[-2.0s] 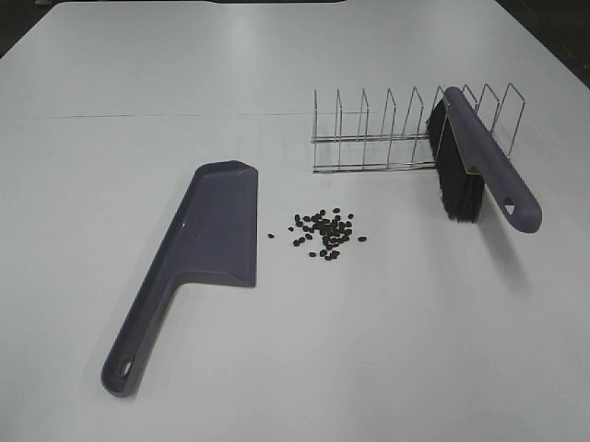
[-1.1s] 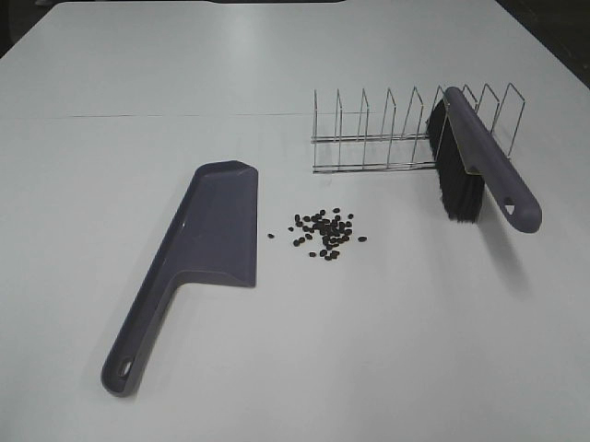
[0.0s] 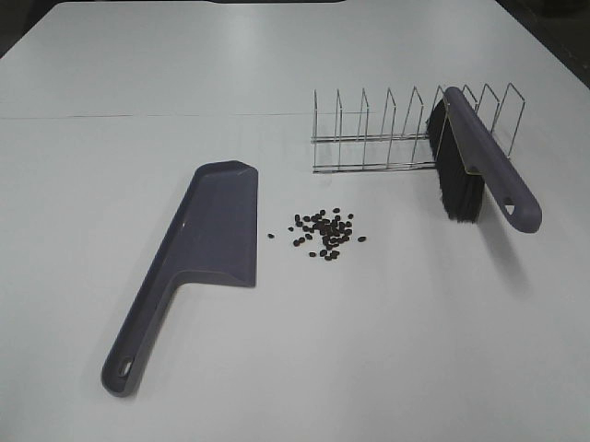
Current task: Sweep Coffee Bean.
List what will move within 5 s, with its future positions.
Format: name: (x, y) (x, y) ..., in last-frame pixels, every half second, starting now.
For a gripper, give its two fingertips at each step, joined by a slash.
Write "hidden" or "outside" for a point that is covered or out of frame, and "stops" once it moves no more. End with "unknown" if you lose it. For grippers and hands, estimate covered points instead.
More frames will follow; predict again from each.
left gripper: outside outside outside outside outside outside outside outside outside (111, 278)/(208, 281) (80, 289)/(179, 292)

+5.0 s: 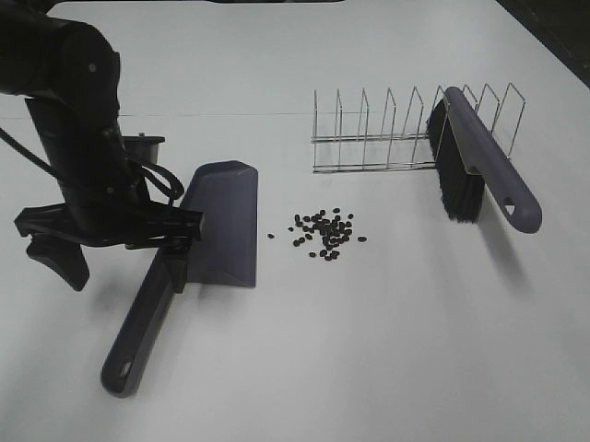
grey dustpan: (191, 258) (191, 258) (188, 258) (181, 256) (164, 244) (147, 233) (146, 234) (151, 236) stops
left gripper: (80, 289)/(179, 292) (91, 317)/(185, 320) (110, 319)/(168, 322) (117, 314)/(147, 319) (95, 295)/(120, 303) (73, 277)/(93, 287) (68, 274)/(87, 285) (77, 278)/(96, 288) stops
right gripper: outside outside outside outside outside outside outside outside (504, 60)/(581, 57) (465, 100)/(537, 98) (451, 133)/(512, 129)

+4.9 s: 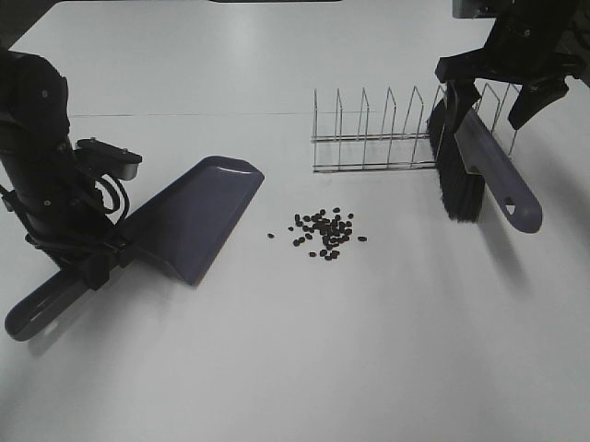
grey dustpan: (152, 238) (152, 238) (153, 239) (153, 239) (152, 238) (151, 235) (160, 233) (174, 239) (190, 244) (196, 246) (195, 247)
grey hand brush with black bristles: (478, 163) (478, 163) (478, 163) (485, 164) (496, 139) (527, 80) (561, 102) (579, 185) (535, 221) (477, 236) (439, 233)
left gripper: (77, 278)/(97, 289) (78, 280)/(98, 291) (78, 280)/(98, 291) (78, 280)/(98, 291) (78, 279)/(98, 290) (75, 274)/(94, 285) (83, 272)/(101, 283) (98, 280)/(115, 291) (111, 285)/(128, 295) (116, 286)/(134, 297) (115, 288)/(133, 299)
right gripper: (451, 133)/(514, 128) (449, 136)/(495, 136) (445, 148)/(491, 146) (461, 149)/(489, 146) (470, 128)/(498, 123) (507, 64)/(538, 56) (546, 81)/(576, 73) (561, 167)/(588, 160) (505, 207)/(533, 200) (439, 220)/(464, 214) (400, 214)/(425, 208)

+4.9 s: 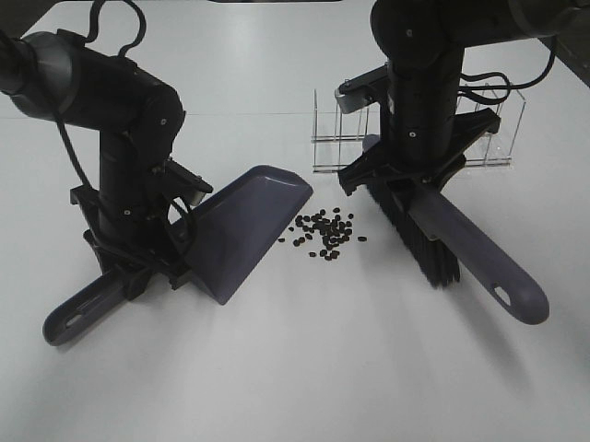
grey dustpan: (194, 248) (199, 246) (204, 250) (205, 250) (205, 250) (211, 253) (209, 251) (159, 222) (109, 193) (109, 203) (109, 213)
grey hand brush with black bristles: (444, 231) (422, 238) (373, 252) (327, 241) (283, 192) (336, 136) (392, 92) (466, 128) (539, 163) (527, 166) (515, 170)
dark coffee beans: (324, 232) (324, 232) (317, 233) (295, 231) (221, 236) (227, 238) (226, 235) (175, 204) (125, 172) (127, 182) (128, 192)
left gripper: (113, 288)/(131, 299) (119, 288)/(138, 299) (123, 293)/(141, 304) (124, 294)/(142, 305) (124, 294)/(142, 305) (130, 297)/(150, 308) (130, 297)/(152, 307) (90, 270)/(114, 279) (51, 244)/(76, 250) (51, 253)/(76, 260) (51, 262)/(76, 269)
right gripper: (406, 213)/(431, 206) (382, 219)/(407, 213) (336, 231)/(364, 225) (296, 216)/(325, 215) (261, 173)/(292, 172) (303, 120)/(336, 112) (350, 80)/(385, 66) (431, 118)/(465, 106) (513, 157)/(546, 146) (500, 158)/(531, 149) (488, 159)/(516, 152)

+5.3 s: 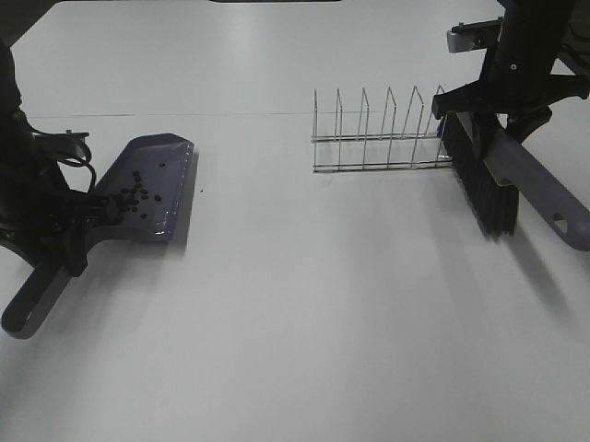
grey dustpan: (110, 219) (111, 220) (111, 221) (111, 221) (111, 222) (112, 217) (117, 211) (120, 223) stops
grey hand brush with black bristles: (507, 172) (489, 161) (485, 155) (475, 165) (471, 168) stops
left gripper: (52, 268)/(77, 275) (52, 268)/(77, 275) (52, 268)/(77, 275) (52, 268)/(77, 275) (52, 268)/(77, 275) (54, 265)/(80, 271) (60, 265)/(89, 268) (53, 280)/(102, 281) (32, 273)/(108, 271) (12, 226)/(86, 223) (0, 173)/(49, 169)
right gripper: (480, 160)/(506, 154) (467, 150)/(493, 145) (462, 143)/(488, 139) (429, 126)/(492, 125) (430, 88)/(504, 87) (467, 63)/(546, 63) (521, 88)/(588, 91) (541, 115)/(588, 119) (552, 143)/(588, 148) (560, 178)/(588, 184) outside

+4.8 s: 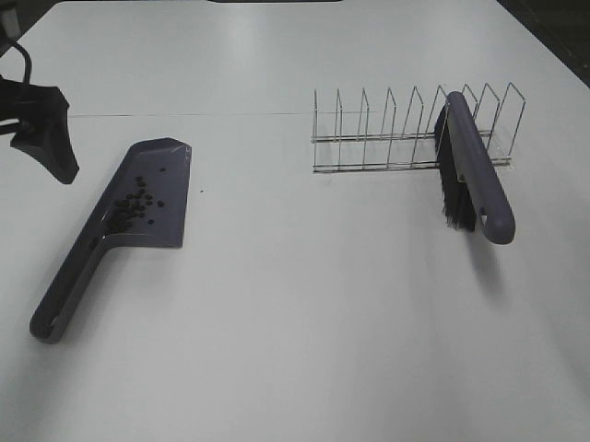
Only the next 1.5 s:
left gripper: (0, 186)/(68, 182) (0, 154)/(19, 150) outside outside

